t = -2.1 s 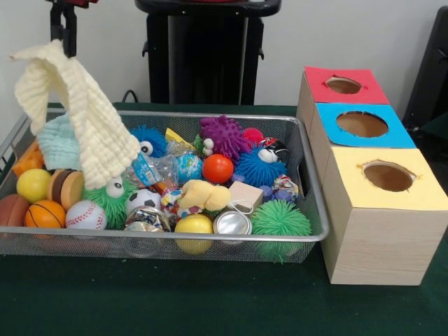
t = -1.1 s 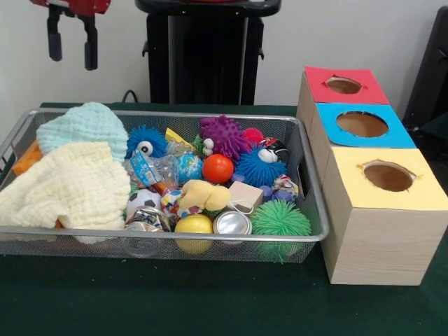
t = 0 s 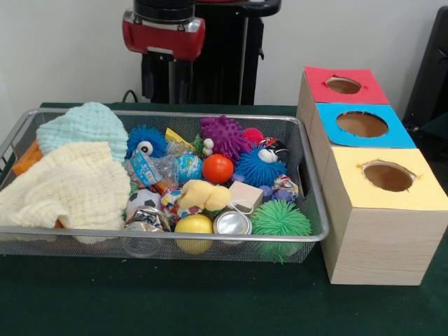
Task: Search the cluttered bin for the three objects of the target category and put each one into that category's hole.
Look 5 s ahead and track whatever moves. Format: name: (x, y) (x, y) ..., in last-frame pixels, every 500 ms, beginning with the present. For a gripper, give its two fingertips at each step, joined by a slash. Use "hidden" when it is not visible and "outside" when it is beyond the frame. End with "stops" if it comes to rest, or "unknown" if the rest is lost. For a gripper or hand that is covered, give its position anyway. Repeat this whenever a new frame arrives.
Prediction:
gripper: (180, 104)/(152, 99) (194, 112)/(168, 108) (188, 122)/(162, 118) (184, 143)/(157, 138) (180, 158)/(152, 153) (179, 173)/(150, 168) (196, 180)/(168, 175) (215, 183)/(187, 178) (208, 187)/(180, 181) (200, 222)/(171, 216) (193, 226)/(165, 220)

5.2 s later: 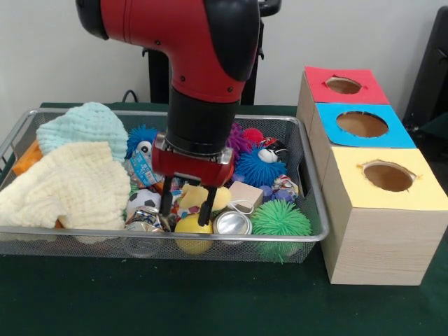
gripper: (193, 223)/(165, 217) (188, 193)/(158, 187) (180, 180)/(149, 173) (176, 173)/(148, 166) (184, 167)/(157, 161) (203, 165)/(177, 160) (218, 165)/(192, 159) (211, 165)/(185, 159) (203, 181)/(178, 175) (203, 195)/(178, 189) (205, 194)/(180, 187)

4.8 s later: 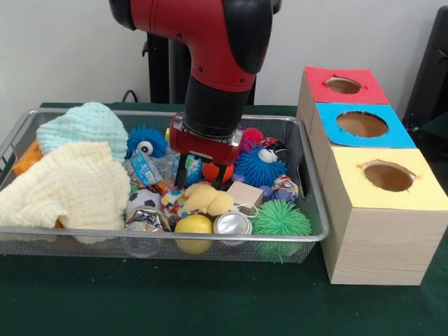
gripper: (204, 195)/(179, 188) (205, 190)/(179, 182) (205, 186)/(178, 178) (206, 187)/(179, 179) (204, 188)/(177, 180) (191, 160)/(164, 151) (188, 152)/(161, 143) (185, 162)/(157, 153) (183, 172)/(154, 163) (201, 178)/(172, 168) (209, 179)/(183, 166)

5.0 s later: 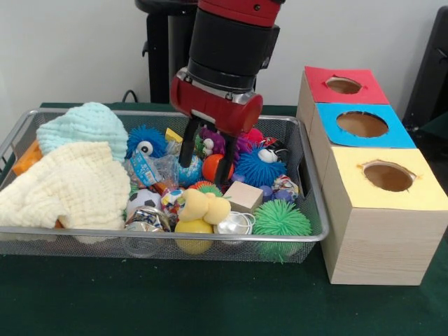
gripper: (209, 179)/(183, 166) (212, 165)/(192, 149) (207, 161)/(190, 145) (200, 170)/(184, 153) (181, 198)/(167, 180) (170, 214)/(158, 195) (178, 217)/(165, 198) (200, 219)/(186, 201) (202, 219)/(187, 201) (201, 217)/(186, 199) (186, 203)/(173, 185)

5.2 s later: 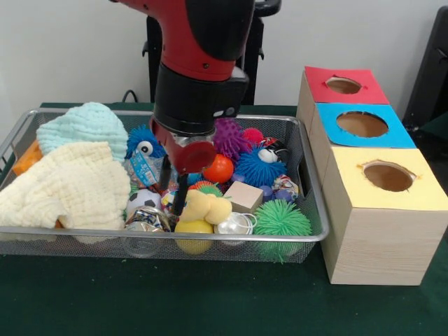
yellow plush toy: (206, 207) (206, 207) (206, 207) (206, 207) (210, 205) (220, 199) (227, 196) (231, 195) stops
crumpled multicoloured wrapper: (178, 207) (178, 207) (178, 207) (178, 207) (181, 207) (186, 205) (190, 203) (192, 202) (191, 200) (189, 198) (183, 198)
gripper: (165, 208)/(154, 190) (157, 210)/(147, 192) (159, 210)/(149, 192) (164, 215)/(153, 197) (172, 215)/(160, 198) (184, 208)/(172, 191) (191, 203)/(179, 186) (204, 201)/(191, 185) (207, 200)/(194, 184) (209, 198)/(195, 182) (230, 190)/(215, 174)

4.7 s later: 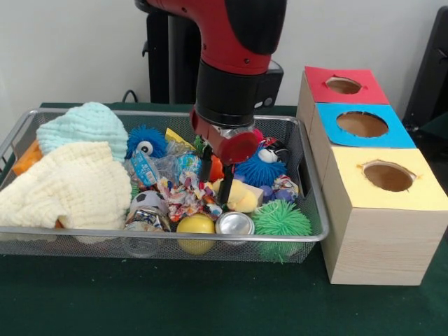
crumpled multicoloured wrapper: (188, 197) (180, 199) (175, 201) stops
gripper: (215, 196)/(201, 180) (234, 187)/(218, 171) (236, 183)/(221, 168) (233, 186)/(217, 171) (216, 191)/(201, 176) (134, 171)/(114, 159) (126, 159)/(103, 150) (162, 168)/(135, 163) (175, 158)/(145, 161) (189, 150)/(161, 155) (209, 144)/(183, 150)

